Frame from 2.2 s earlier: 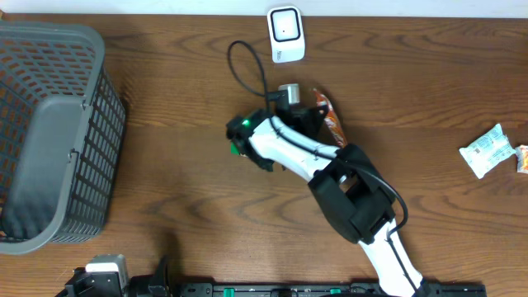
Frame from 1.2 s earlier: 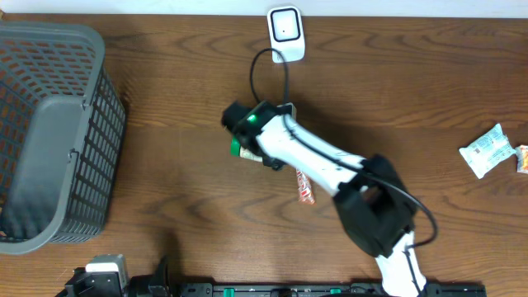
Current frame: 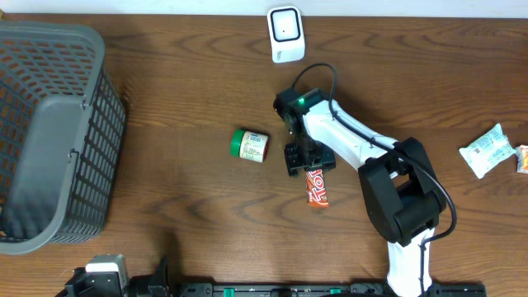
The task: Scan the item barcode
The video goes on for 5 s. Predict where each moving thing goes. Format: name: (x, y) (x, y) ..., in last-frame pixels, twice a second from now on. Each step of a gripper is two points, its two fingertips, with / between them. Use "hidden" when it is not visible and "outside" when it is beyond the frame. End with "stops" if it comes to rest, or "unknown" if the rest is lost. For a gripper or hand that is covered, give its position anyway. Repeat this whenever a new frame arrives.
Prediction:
orange-red candy bar: (314, 172) (313, 169) (295, 163) (273, 142) (261, 106) (246, 94) (226, 89) (194, 103) (196, 103) (203, 96) (219, 85)
robot's right gripper: (298, 176)/(322, 172) (311, 170)/(312, 170) (292, 164)/(292, 164) (268, 142)/(268, 142) (258, 109)/(258, 109) (244, 76)/(244, 76) (222, 83)/(222, 83) (186, 104)/(186, 104) (188, 106)/(188, 106) (198, 102)/(198, 102) (215, 84)/(215, 84)

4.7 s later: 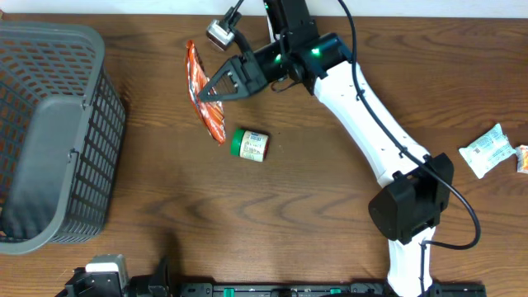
orange-red candy bar: (205, 93) (223, 83) (228, 80) (228, 78) (215, 92) (200, 111) (231, 107) (267, 120) (263, 146) (264, 154) (265, 160)
small jar with green lid: (250, 144) (250, 144) (250, 144) (250, 144) (250, 144) (250, 144) (250, 144) (250, 144) (249, 141) (247, 130) (247, 122)
robot's right gripper: (200, 99)/(200, 99) (223, 78)/(223, 78) (224, 76)/(224, 76) (226, 70)/(226, 70) (212, 95)/(212, 95) (200, 109)/(200, 109) (220, 100)/(220, 100) (279, 130)/(279, 130) (255, 144)/(255, 144) (248, 149)/(249, 149) (240, 145)/(274, 157)

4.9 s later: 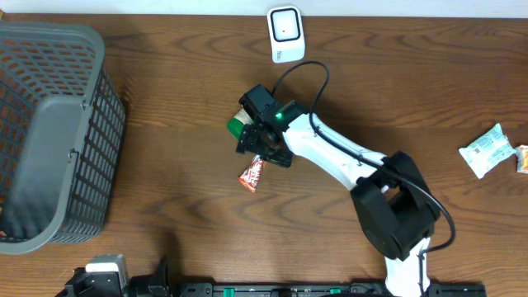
orange-red candy bar: (265, 160) (264, 159) (264, 159) (264, 159) (264, 159) (264, 160) (263, 161) (255, 140) (244, 115) (233, 89) (214, 134)
small jar with green lid: (245, 120) (254, 126) stops
robot's right gripper: (243, 149)/(273, 159) (243, 140)/(282, 145) (276, 137)/(305, 124) (280, 135)/(296, 119) (278, 141)/(290, 128) (275, 152)/(279, 145) (278, 150)/(278, 150) (280, 121)/(280, 121) (275, 79)/(275, 79) (253, 74)/(253, 74) (227, 123)/(227, 123)

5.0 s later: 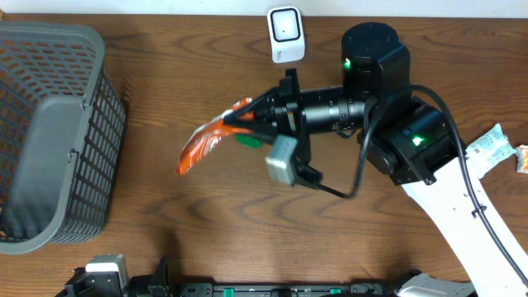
orange-red candy bar: (214, 134) (215, 133) (215, 140) (214, 147) (225, 132) (243, 103) (263, 49) (291, 6) (293, 14) (294, 27) (308, 49)
robot's right gripper: (227, 123)/(227, 123) (235, 129)/(235, 129) (240, 136)/(240, 136) (244, 142)/(244, 142) (254, 126)/(254, 126) (262, 76)/(262, 76) (286, 29)/(286, 29) outside (316, 23)/(316, 23) (322, 34)/(322, 34) (311, 50)/(311, 50)

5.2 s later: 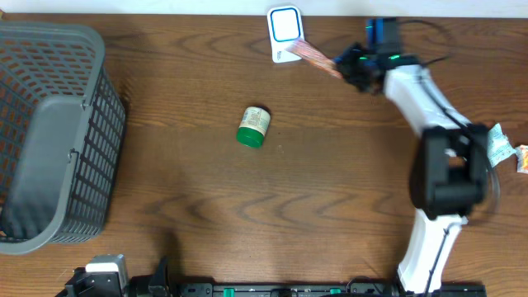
orange-red candy bar: (317, 59) hidden hidden (517, 186) stops
robot's right gripper: (344, 67)/(344, 67) (502, 107)/(502, 107) (517, 119)/outside (341, 61)/(374, 65) (252, 102)/(292, 101) (238, 113)/(278, 122) (231, 125)/(268, 137) (236, 139)/(261, 150) (233, 137)/(259, 148) (236, 131)/(272, 139) (255, 96)/(290, 106)

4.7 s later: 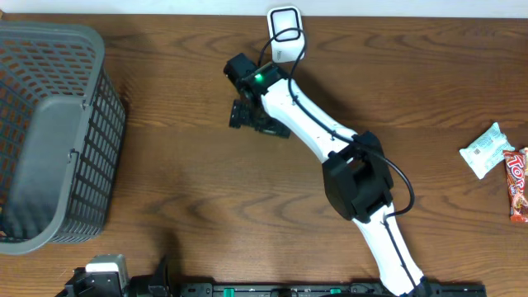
small jar with green lid: hidden (269, 87) (267, 90) (268, 92) (268, 103) (264, 111) (257, 118) (241, 124) stops
robot's right gripper: (243, 123)/(279, 131) (261, 83)/(296, 94) (255, 67)/(290, 75) (250, 72)/(285, 76) (253, 87)/(285, 99) (248, 98)/(276, 106) (235, 107)/(262, 107) (222, 121)/(250, 105) (226, 138)/(256, 118) (228, 84)/(272, 96) (213, 116)/(242, 142)

